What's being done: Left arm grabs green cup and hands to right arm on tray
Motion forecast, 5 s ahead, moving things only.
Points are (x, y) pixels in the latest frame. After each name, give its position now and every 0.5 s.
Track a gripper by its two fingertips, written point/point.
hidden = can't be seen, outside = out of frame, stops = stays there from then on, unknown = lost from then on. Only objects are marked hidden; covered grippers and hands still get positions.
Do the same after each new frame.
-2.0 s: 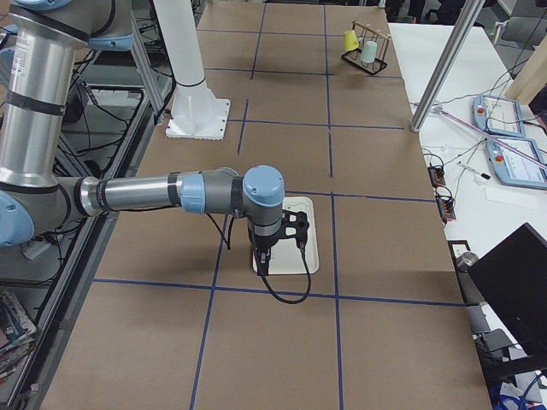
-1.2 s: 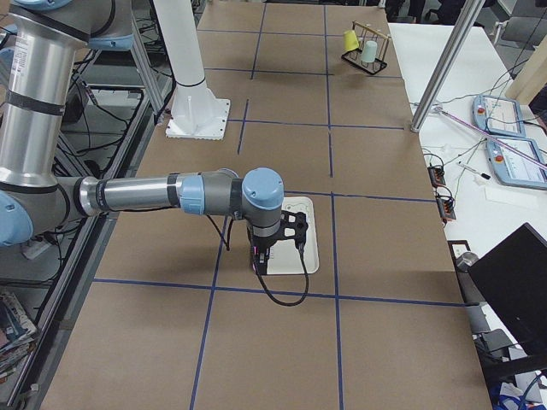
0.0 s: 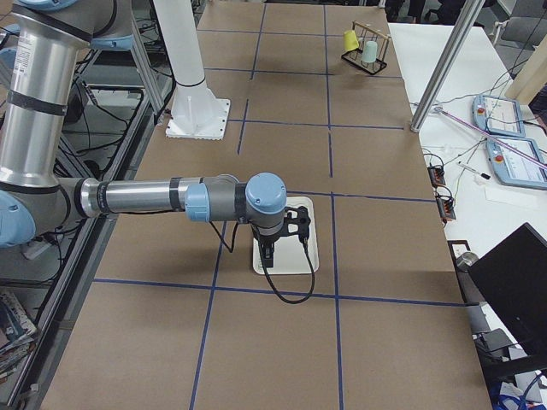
pale green cup: (369, 52) (369, 52) (369, 52) (369, 52) (369, 52) (369, 52) (370, 48) (374, 32) (366, 23) (344, 40) (319, 67)
robot's left gripper: outside/(314, 3) (337, 14)/(337, 20) (359, 24)/(361, 32) (365, 35)/(368, 44) (368, 40)/(371, 49) (368, 44)/(370, 54) (367, 47)/(369, 56) (374, 31)/(376, 38) (365, 12)/(368, 19) (333, 36)/(337, 41) (312, 64)/(317, 66)
robot's right gripper: (268, 232)/(268, 261) (271, 232)/(274, 260) (272, 231)/(276, 260) (270, 235)/(274, 264) (269, 238)/(272, 267) (269, 240)/(271, 268) (269, 239)/(272, 268) (269, 238)/(272, 266) (273, 229)/(277, 257) (289, 205)/(295, 232) (298, 171)/(304, 196)

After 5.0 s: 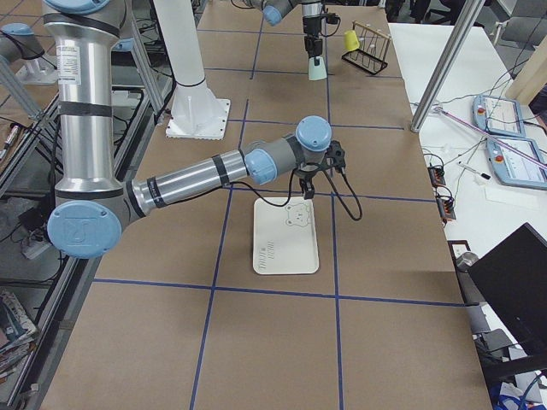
pale green cup: (317, 69) (313, 69) (308, 69) (304, 68) (301, 65) (298, 62) (291, 56) (287, 55) (283, 54) stops
robot's left gripper: (312, 65)/(317, 67) (304, 76)/(308, 75) (301, 74)/(307, 70) (300, 73)/(306, 68) (299, 71)/(304, 63) (293, 67)/(299, 57) (284, 59)/(291, 47) (276, 62)/(283, 50) stops
robot's right gripper: (298, 169)/(304, 194) (307, 130)/(311, 154) (308, 104)/(310, 128) (302, 92)/(301, 116) (290, 76)/(288, 100) (285, 59)/(284, 83) (280, 49)/(280, 73) (278, 41)/(278, 65) (277, 40)/(277, 62) (276, 45)/(276, 56) (275, 50)/(275, 51)

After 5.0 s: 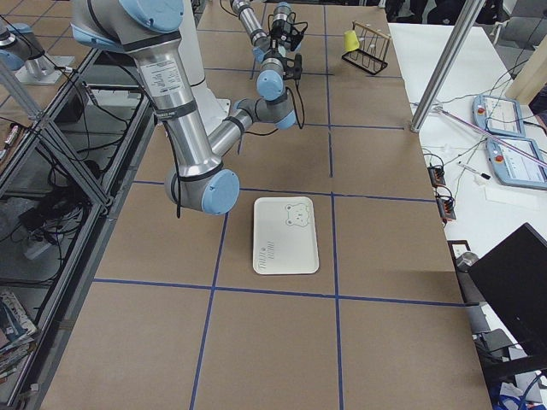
pale green cup: (280, 53) (279, 56) (278, 58) hidden hidden (306, 187) (290, 216) (285, 227) stops
robot's left gripper: (272, 61)/(281, 47) (272, 61)/(283, 44) (287, 65)/(298, 49) (309, 68)/(318, 56) (320, 62)/(328, 55) (326, 55)/(332, 52) (326, 46)/(330, 46) (324, 44)/(328, 44) (323, 43)/(326, 43) stops
robot's right gripper: (275, 50)/(275, 51) (275, 50)/(275, 51) (275, 61)/(275, 62) (291, 95)/(290, 95) (304, 138)/(304, 139) (308, 179)/(308, 180) (291, 206)/(291, 207) (284, 219)/(285, 220) (284, 220)/(284, 221) (283, 213)/(285, 221) (289, 186)/(293, 208)

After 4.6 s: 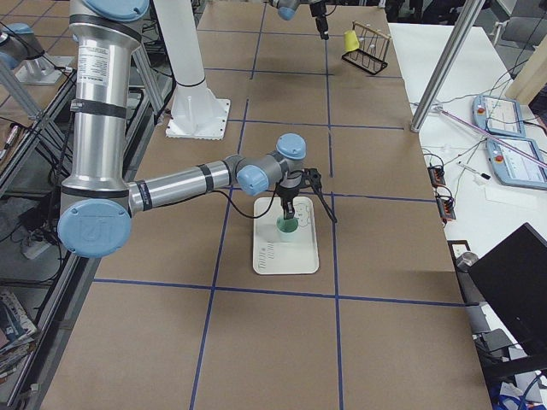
robot's left gripper: (323, 42)/(326, 43) (317, 39)/(319, 40) (310, 15)/(308, 21) outside/(304, 5) outside/(295, 5) outside/(290, 4) outside/(289, 2) stops
robot's right gripper: (284, 207)/(287, 219) (289, 187)/(292, 211) (277, 217)/(280, 243) (270, 231)/(274, 258) (278, 230)/(283, 257) (284, 227)/(287, 254) (284, 226)/(287, 254) (280, 230)/(283, 258) (268, 243)/(272, 271) (263, 249)/(266, 278) (263, 248)/(266, 277)

